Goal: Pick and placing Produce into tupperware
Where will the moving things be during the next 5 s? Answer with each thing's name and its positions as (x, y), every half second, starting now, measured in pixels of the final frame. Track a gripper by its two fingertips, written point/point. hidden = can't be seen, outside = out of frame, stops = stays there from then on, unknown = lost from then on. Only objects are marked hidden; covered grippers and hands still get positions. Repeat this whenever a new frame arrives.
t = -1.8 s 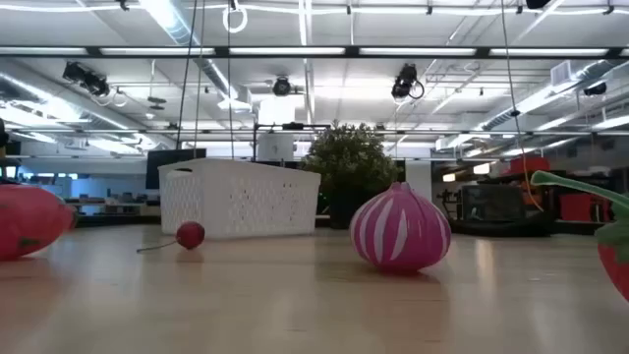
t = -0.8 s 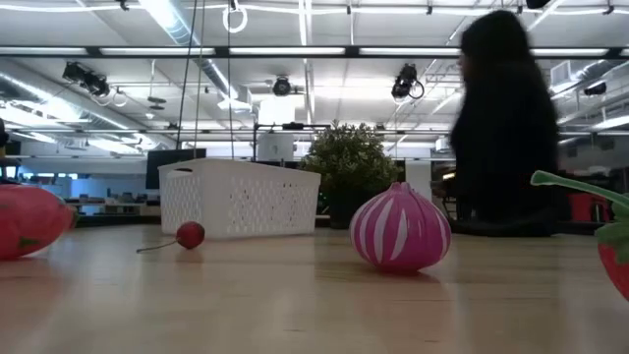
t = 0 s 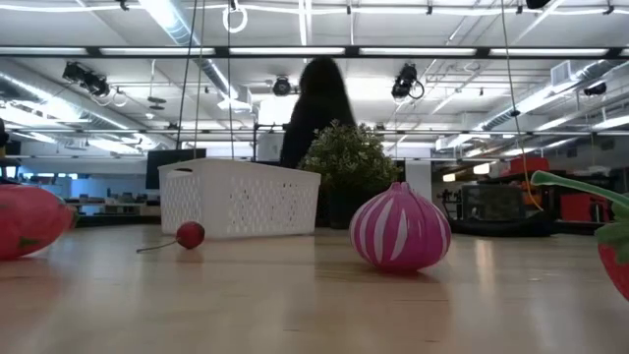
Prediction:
robot's left gripper: outside outside outside outside outside outside outside outside outside (189, 33)/(189, 26) (159, 30)/(158, 21)
robot's right gripper: outside outside outside outside outside outside outside outside outside outside outside/(362, 6)

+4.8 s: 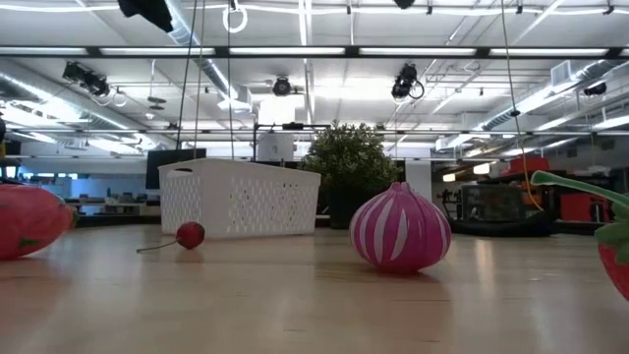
dark red cherry: hidden hidden hidden hidden hidden hidden (324, 121) (258, 102) (244, 145) hidden hidden
robot's left gripper: (171, 31)/(170, 21) (150, 23)/(148, 13) (138, 15)/(134, 3) (138, 14)/(134, 3) (138, 14)/(134, 4) (138, 14)/(135, 4) (139, 13)/(136, 4) (143, 12)/(140, 4) (143, 12)/(141, 5) (143, 12)/(141, 5) (129, 15)/(125, 7)
robot's right gripper: outside (390, 65)/(391, 80) (405, 171)/(410, 176) (410, 228)/(422, 227) (414, 249)/(427, 246) (401, 233)/(409, 233) (300, 83)/(309, 89) (236, 93)/(243, 104) (231, 160)/(239, 165) (236, 186)/(248, 192) (253, 72)/(264, 87)

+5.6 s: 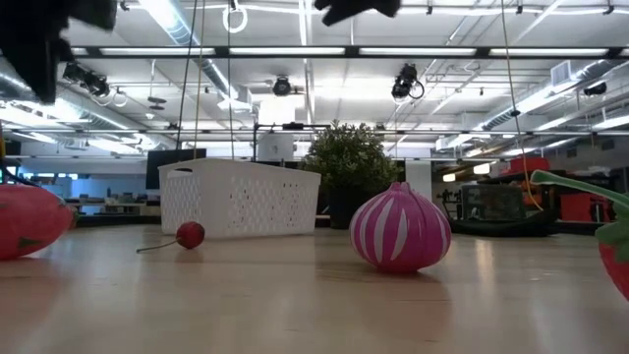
small red fruit: hidden hidden hidden hidden (147, 99) (200, 102) hidden hidden hidden hidden hidden
robot's left gripper: (44, 107)/(40, 103) (0, 201)/outside (23, 232)/(3, 230) (34, 238)/(24, 238) (84, 164)/(80, 160) (216, 90)/(216, 87) (232, 184)/(231, 182) (241, 184)/(239, 179) (218, 104)/(211, 85) (209, 154)/(206, 141) (193, 220)/(194, 211)
robot's right gripper: (320, 6)/(328, 23) (348, 16)/(354, 33) outside/(336, 19) stops

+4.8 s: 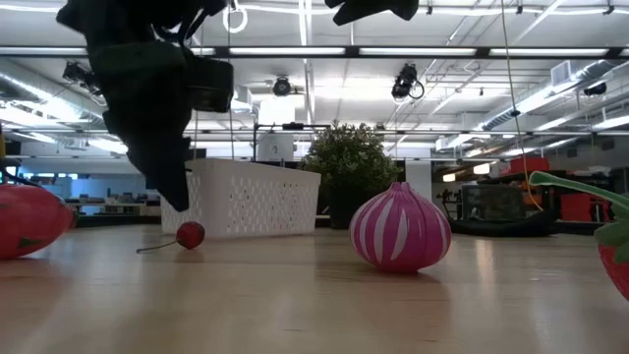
robot's left gripper: (188, 210)/(188, 202) (191, 233)/(193, 223) (193, 243)/(195, 235) (204, 229)/(205, 223) (192, 217)/(186, 213) (195, 219)/(169, 219) (192, 245)/(170, 249) (191, 246)/(181, 248) (231, 136)/(225, 133) (224, 128)/(223, 124) (232, 169)/(229, 166)

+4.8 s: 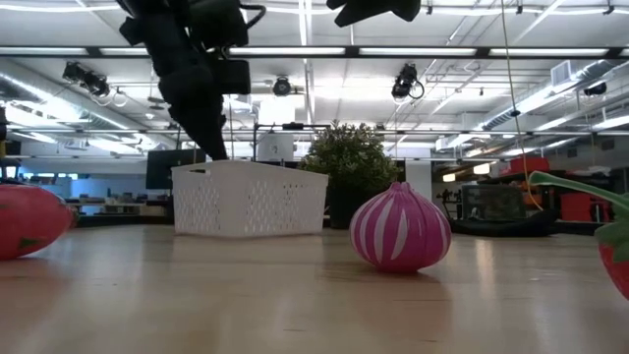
pink-red dragon fruit: (24, 222) (24, 222) (24, 222) (24, 222) (28, 223) (42, 222) (87, 181) (202, 114) (235, 156) hidden hidden
robot's left gripper: (228, 167)/(227, 165) (219, 145)/(217, 137) (158, 92)/(153, 74) (16, 74)/outside outside/(8, 198) (9, 261)/(51, 270) (59, 225)/(100, 224) (212, 126)/(239, 115) (232, 169)/(253, 167) (235, 211)/(253, 214) (198, 153)/(215, 155)
robot's right gripper: (330, 6)/(337, 23) (330, 6)/(337, 23) (330, 6)/(337, 23) (330, 6)/(337, 23) (339, 15)/(343, 30) (345, 21)/(348, 34) (379, 44)/(375, 50) (382, 25)/(381, 31) (376, 40)/(377, 46) stops

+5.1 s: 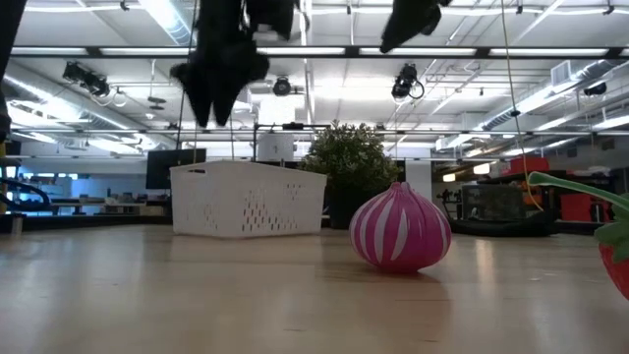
purple striped onion: (400, 229) (400, 229) (400, 229) (400, 229) (398, 229) (383, 208) (325, 117) (292, 70) (253, 130) (252, 169) hidden
robot's left gripper: (203, 128)/(221, 126) (247, 2)/outside outside outside outside outside outside outside outside outside outside
robot's right gripper: (386, 40)/(384, 52) (537, 148)/(499, 165) (575, 52)/(485, 77) (471, 143)/(387, 145) (437, 260)/(368, 236) (414, 266)/(365, 248) (318, 100)/(310, 105) (286, 44)/(288, 59) (241, 145)/(247, 150) (244, 174)/(251, 177) (264, 189)/(270, 189)

